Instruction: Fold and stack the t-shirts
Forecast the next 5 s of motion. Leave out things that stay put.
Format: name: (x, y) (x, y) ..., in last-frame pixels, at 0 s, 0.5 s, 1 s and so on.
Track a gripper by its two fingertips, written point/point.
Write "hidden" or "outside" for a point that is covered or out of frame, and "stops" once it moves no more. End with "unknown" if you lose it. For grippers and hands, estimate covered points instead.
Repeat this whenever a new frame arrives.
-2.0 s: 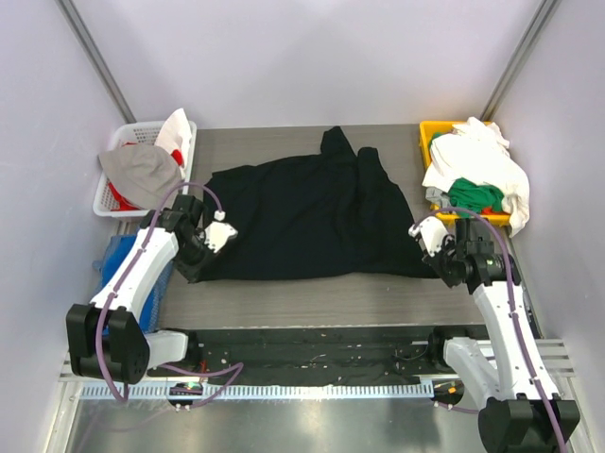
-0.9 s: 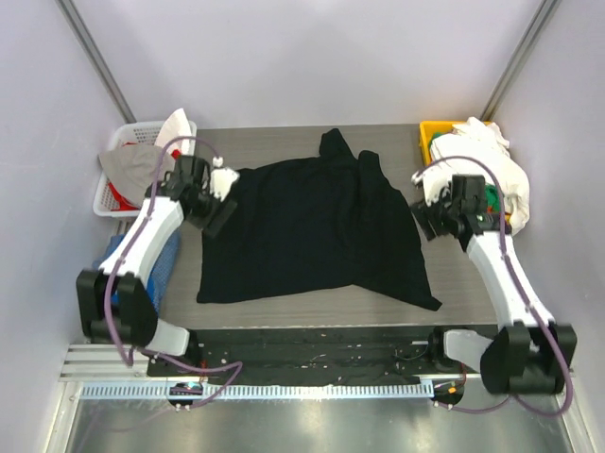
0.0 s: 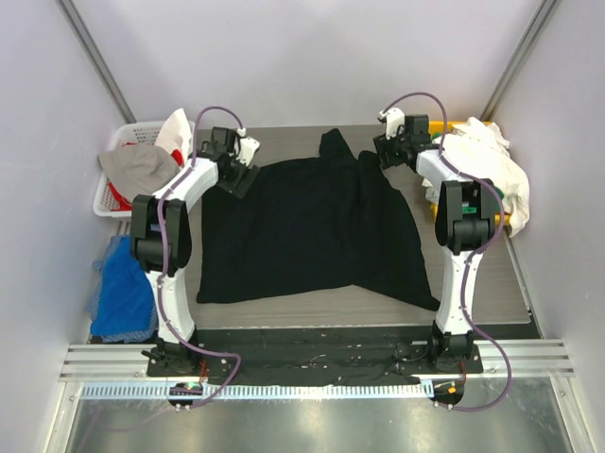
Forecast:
robot's right gripper: (380, 160)/(394, 153) (375, 167)/(387, 160) (374, 164)/(387, 158) (369, 162)/(381, 155) (366, 169)/(376, 164) (372, 169)/(372, 169) (401, 176)/(401, 176) (413, 192)/(413, 192) (403, 146)/(420, 137) (365, 151)/(380, 143) (354, 155)/(368, 149)

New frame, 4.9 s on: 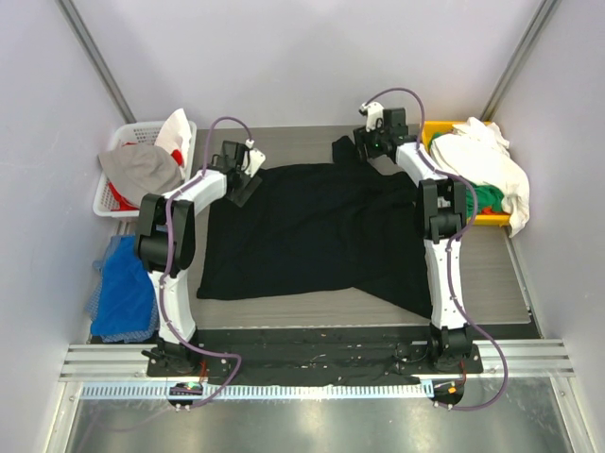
black t-shirt: (319, 229) (319, 229) (319, 229) (320, 227) (324, 221) stops
robot's left gripper: (221, 185)/(239, 199) (220, 186)/(238, 200) (218, 188)/(236, 202) (218, 188)/(236, 202) (218, 189)/(235, 202) (217, 189)/(235, 202) (217, 187)/(235, 200) (223, 174)/(241, 187) (228, 164)/(245, 176) (232, 162)/(250, 175) (234, 162)/(252, 175)
robot's right gripper: (354, 154)/(368, 148) (349, 159)/(361, 153) (343, 159)/(343, 159) (356, 153)/(356, 153) (373, 124)/(373, 124) (364, 119)/(368, 116) (364, 142)/(379, 129) (391, 125)/(412, 113) (403, 144)/(424, 133) (394, 152)/(414, 143) (387, 161)/(407, 153)

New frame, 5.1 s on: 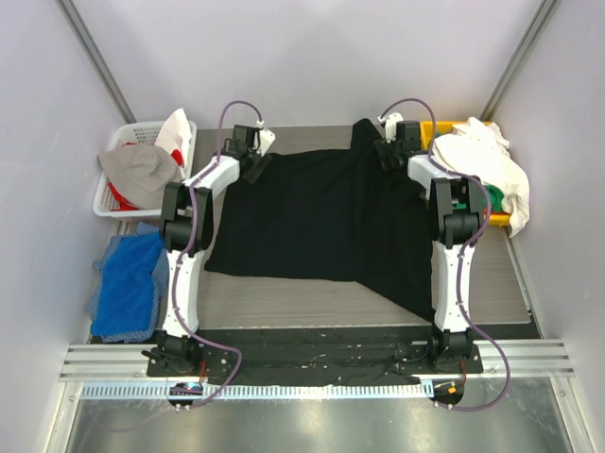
robot's left gripper: (234, 162)/(252, 175) (231, 162)/(247, 176) (217, 165)/(233, 179) (213, 169)/(228, 183) (210, 174)/(225, 188) (211, 162)/(225, 176) (209, 167)/(225, 183) (204, 153)/(228, 171) (208, 196)/(232, 215) (198, 241)/(218, 263) (209, 224)/(228, 244)
robot's right gripper: (387, 162)/(407, 153) (388, 158)/(408, 149) (394, 157)/(413, 147) (397, 157)/(416, 146) (400, 159)/(419, 149) (401, 155)/(420, 144) (400, 158)/(420, 147) (397, 149)/(423, 137) (382, 212)/(402, 197) (377, 267)/(391, 251) (385, 264)/(399, 249)

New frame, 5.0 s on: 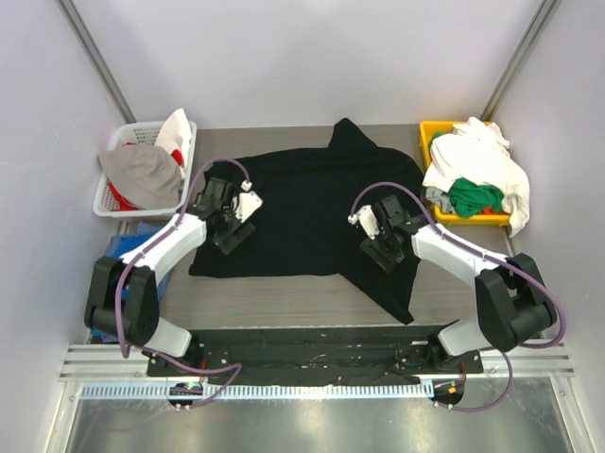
robot's left gripper: (209, 224)/(228, 244) (210, 215)/(229, 235) (206, 208)/(224, 229) (208, 208)/(227, 230) (210, 227)/(224, 251) (211, 232)/(223, 256) (210, 231)/(222, 255) (209, 233)/(221, 257) (205, 238)/(217, 261) (197, 249)/(209, 270) (196, 270)/(207, 289)
robot's right gripper: (385, 264)/(399, 249) (390, 275)/(403, 259) (394, 285)/(405, 268) (394, 279)/(406, 261) (382, 281)/(392, 267) (379, 290)/(386, 276) (376, 289)/(383, 277) (376, 286)/(380, 280) stops

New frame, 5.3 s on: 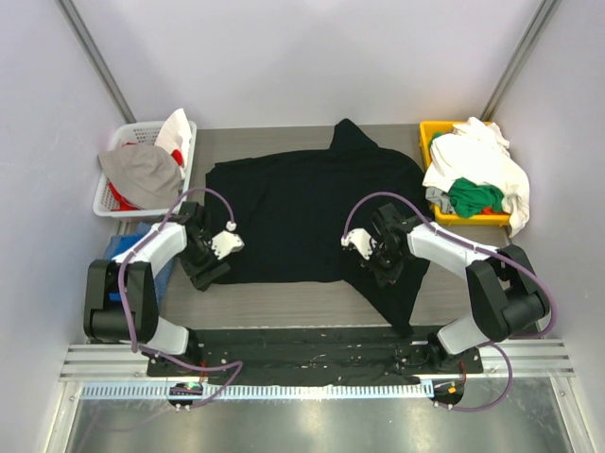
black t-shirt: (319, 219) (319, 219) (320, 214) (323, 207) (323, 200) (323, 195) stops
robot's left gripper: (195, 270)/(206, 289) (200, 274)/(202, 278) (200, 267)/(200, 267) (202, 246)/(202, 246) (205, 233)/(205, 233) (207, 224)/(207, 224) (212, 199)/(212, 199) (213, 212)/(213, 212) (206, 222)/(206, 222) (208, 228)/(208, 228) (209, 233)/(209, 233)
robot's right gripper: (380, 284)/(380, 284) (381, 284)/(381, 284) (382, 258)/(382, 258) (382, 231)/(382, 231) (378, 195)/(378, 195) (385, 180)/(385, 180) (386, 174)/(386, 174) (378, 166)/(378, 166) stops

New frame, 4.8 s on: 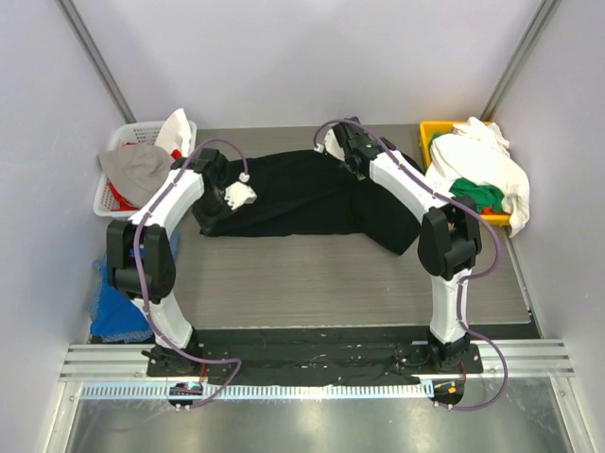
robot's left gripper: (208, 232)/(208, 232) (209, 228)/(209, 228) (211, 220)/(212, 220) (213, 221)/(213, 221) (214, 212)/(214, 212) (212, 202)/(215, 206) (209, 188)/(215, 196) (204, 172)/(213, 180) (216, 200)/(224, 209) (222, 210)/(229, 218) (222, 208)/(230, 216)
robot's right gripper: (379, 163)/(379, 163) (377, 162)/(377, 162) (372, 160)/(372, 160) (368, 154)/(368, 154) (369, 151)/(369, 151) (369, 155)/(369, 155) (370, 159)/(370, 159) (372, 157)/(372, 157) (373, 157)/(373, 157) (374, 160)/(374, 160) (376, 166)/(376, 166)

